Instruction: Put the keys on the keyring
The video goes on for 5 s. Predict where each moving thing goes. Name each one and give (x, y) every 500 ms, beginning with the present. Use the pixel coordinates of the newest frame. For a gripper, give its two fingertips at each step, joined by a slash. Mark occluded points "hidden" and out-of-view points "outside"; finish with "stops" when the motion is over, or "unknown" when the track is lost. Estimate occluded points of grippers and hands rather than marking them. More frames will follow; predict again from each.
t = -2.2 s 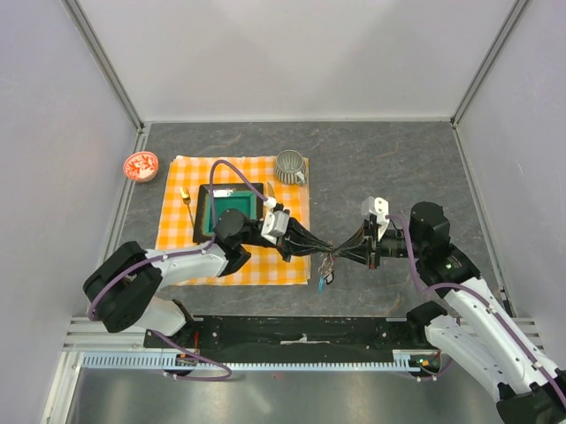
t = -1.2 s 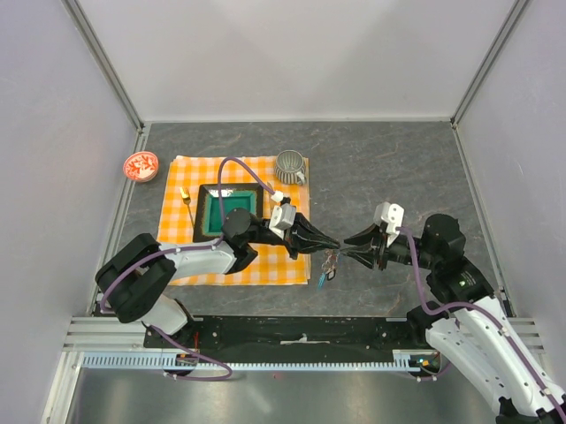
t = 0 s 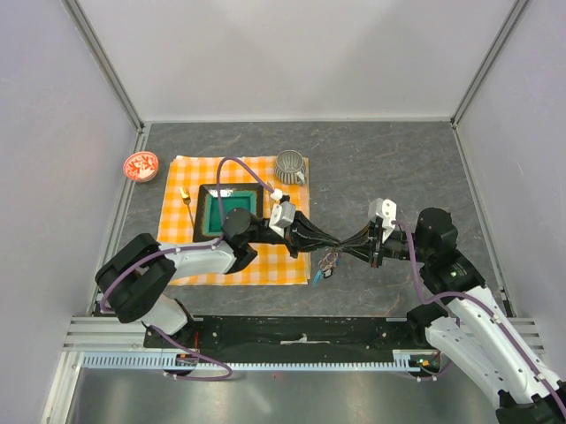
large keyring with blue grip: (325, 266) (337, 257) (338, 263) (340, 265) (342, 268) (333, 268) (331, 268) (335, 268) (330, 268) (322, 270) (327, 271)
key with black tag: (328, 271) (340, 262) (341, 268) (345, 270) (349, 271) (338, 272) (337, 272) (340, 272) (334, 274) (325, 277) (334, 278)
key with blue tag: (337, 258) (343, 247) (344, 256) (346, 258) (348, 260) (340, 260) (339, 258) (341, 258) (338, 259) (332, 262) (337, 263)
robot's left gripper: (339, 243)/(339, 243) (336, 222)/(335, 233) (347, 234)/(345, 244) (347, 241)/(346, 248) (349, 246)/(349, 246) (339, 250)/(339, 250) (336, 244)/(336, 244) (336, 247)/(336, 247) (336, 248)/(336, 248) (335, 254)/(335, 254) (340, 252)/(340, 252)
robot's right gripper: (336, 246)/(336, 246) (347, 238)/(347, 238) (348, 244)/(348, 244) (349, 244)/(349, 244) (350, 246)/(350, 246) (353, 242)/(359, 232) (345, 250)/(349, 239) (342, 251)/(345, 241) (341, 249)/(341, 249) (333, 256)/(333, 256) (339, 250)/(341, 243)

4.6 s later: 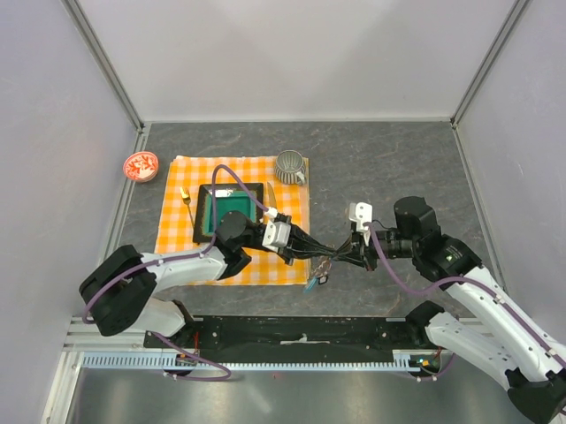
large keyring with blue grip: (319, 271) (330, 271) (334, 270) (333, 269) (335, 267) (339, 263) (339, 266) (340, 267) (339, 268) (331, 266) (330, 264)
key with black tag: (323, 278) (336, 278) (338, 276) (337, 275) (337, 275) (341, 270) (341, 274) (344, 275) (344, 273) (337, 268) (339, 266)
key with blue tag: (330, 263) (341, 262) (344, 261) (341, 260) (345, 260) (347, 255) (348, 259) (349, 259) (347, 259) (337, 258) (337, 257)
robot's left gripper: (336, 254)/(336, 254) (341, 251)/(341, 251) (342, 247)/(342, 247) (342, 247)/(342, 247) (338, 237)/(338, 249) (343, 236)/(343, 247) (347, 245)/(346, 251) (348, 248)/(348, 251) (348, 248)/(348, 248) (338, 245)/(338, 245) (337, 240)/(337, 240)
robot's right gripper: (332, 256)/(332, 256) (344, 248)/(347, 240) (344, 253)/(347, 245) (341, 249)/(341, 249) (347, 246)/(347, 246) (350, 248)/(350, 248) (349, 249)/(349, 249) (349, 249)/(349, 249) (349, 250)/(350, 247) (350, 241)/(356, 233) (343, 246)/(350, 239)

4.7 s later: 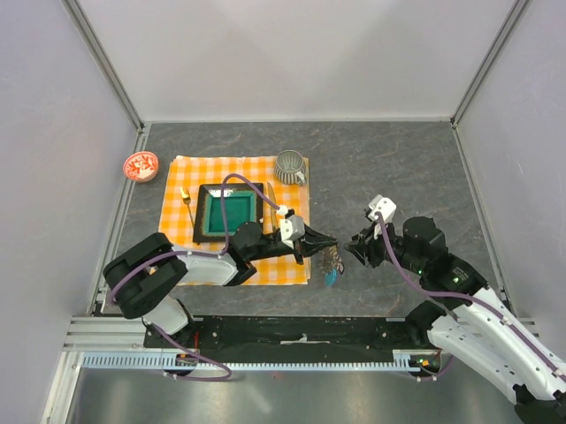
large keyring with blue grip: (331, 264) (330, 263) (330, 264) (325, 268) (326, 267) (338, 257) (343, 261) (340, 265) (335, 265) (331, 250) (327, 237)
key with black tag: (341, 267) (338, 265) (338, 267) (335, 266) (343, 266) (347, 265) (351, 263) (347, 265) (342, 264) (336, 252) (331, 240)
key with blue tag: (337, 257) (337, 256) (337, 256) (334, 258) (341, 257) (347, 252) (349, 252) (347, 254) (342, 253) (337, 239) (333, 226)
robot's left gripper: (337, 241)/(337, 241) (337, 240)/(337, 240) (337, 242)/(337, 242) (338, 246)/(338, 246) (345, 243)/(345, 243) (349, 237)/(349, 237) (351, 236)/(351, 236) (349, 239)/(349, 239) (345, 242)/(345, 242) (337, 232)/(337, 234) (324, 201)/(324, 213)
robot's right gripper: (345, 245)/(352, 238) (343, 244)/(350, 238) (339, 245)/(343, 241) (334, 247)/(334, 247) (331, 247)/(334, 244) (356, 235)/(364, 228) (355, 238)/(362, 230) (345, 245)/(351, 236) (346, 242)/(346, 242) (339, 236)/(339, 236) (336, 214)/(336, 214)

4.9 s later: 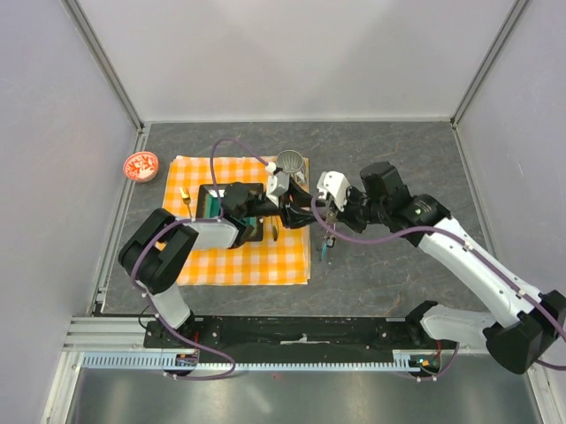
key with black tag: (331, 241) (334, 231) (334, 229) (334, 230) (336, 228) (338, 227) (337, 229) (335, 230) (335, 232) (334, 232) (332, 237)
key with blue tag: (333, 227) (333, 221) (334, 218) (334, 217) (337, 215) (337, 215) (335, 217) (334, 219) (333, 221) stops
robot's left gripper: (325, 205)/(325, 217) (326, 199)/(325, 210) (333, 201)/(332, 210) (332, 203)/(331, 206) (331, 205)/(331, 208) (333, 204)/(333, 204) (331, 203)/(331, 203) (331, 205)/(331, 205) (330, 206)/(330, 206) (330, 207)/(330, 207) (331, 212)/(331, 212)
robot's right gripper: (337, 217)/(337, 217) (334, 204)/(334, 204) (336, 206)/(336, 206) (337, 206)/(337, 206) (336, 204)/(336, 204) (336, 204)/(336, 204) (335, 205)/(337, 200) (345, 215)/(353, 209) (348, 205)/(358, 201) (338, 209)/(345, 204) (337, 214)/(343, 209)

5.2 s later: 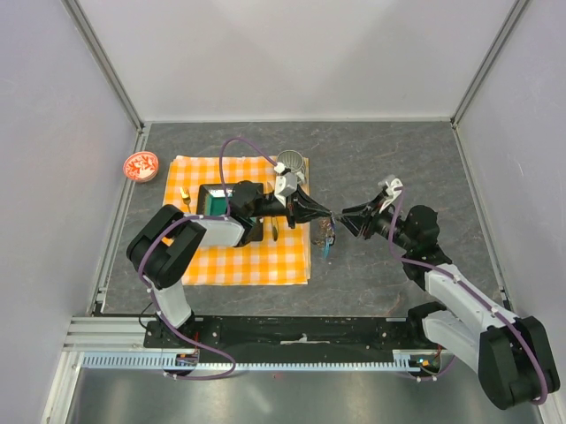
key with black tag: (332, 238) (333, 241) (335, 241) (333, 242) (334, 243) (340, 243) (337, 243) (335, 241) (328, 244) stops
robot's right gripper: (337, 216)/(343, 210) (334, 219)/(337, 215) (334, 218)/(334, 218) (331, 222)/(331, 222) (325, 225)/(325, 225) (331, 216)/(331, 216) (347, 221)/(354, 214) (339, 226)/(346, 220) (335, 227)/(342, 219) (334, 225)/(339, 218) (334, 222)/(334, 222)

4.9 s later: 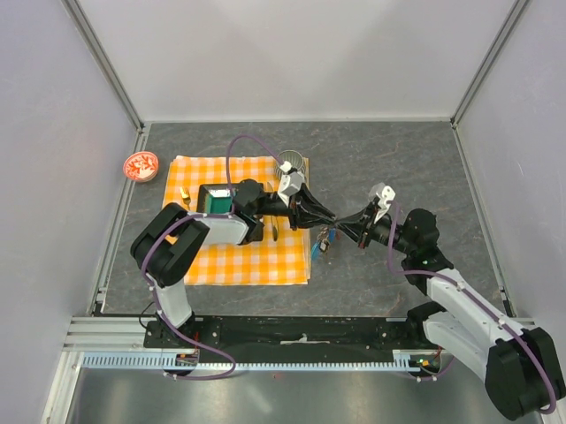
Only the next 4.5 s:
large keyring with blue grip: (322, 240) (339, 227) (337, 234) (334, 240) (335, 241) (334, 241) (334, 242) (333, 241) stops
key with black tag: (324, 246) (343, 232) (338, 240) (335, 246) stops
key with blue tag: (334, 234) (347, 220) (345, 227) (343, 232) (342, 232) (341, 231) (340, 232) (340, 233) (338, 231) (334, 230)
robot's left gripper: (335, 217)/(334, 221) (331, 197)/(329, 213) (338, 212)/(336, 223) (339, 214)/(338, 224) (341, 215)/(340, 219) (340, 218)/(340, 221) (340, 221)/(340, 221) (338, 222)/(338, 222) (337, 220)/(337, 220) (333, 219)/(333, 219)
robot's right gripper: (334, 222)/(334, 222) (348, 211)/(348, 211) (345, 224)/(345, 224) (344, 223)/(344, 223) (344, 222)/(344, 222) (344, 222)/(344, 222) (343, 223)/(343, 223) (346, 223)/(352, 215) (342, 226)/(349, 220) (346, 218)/(352, 212)

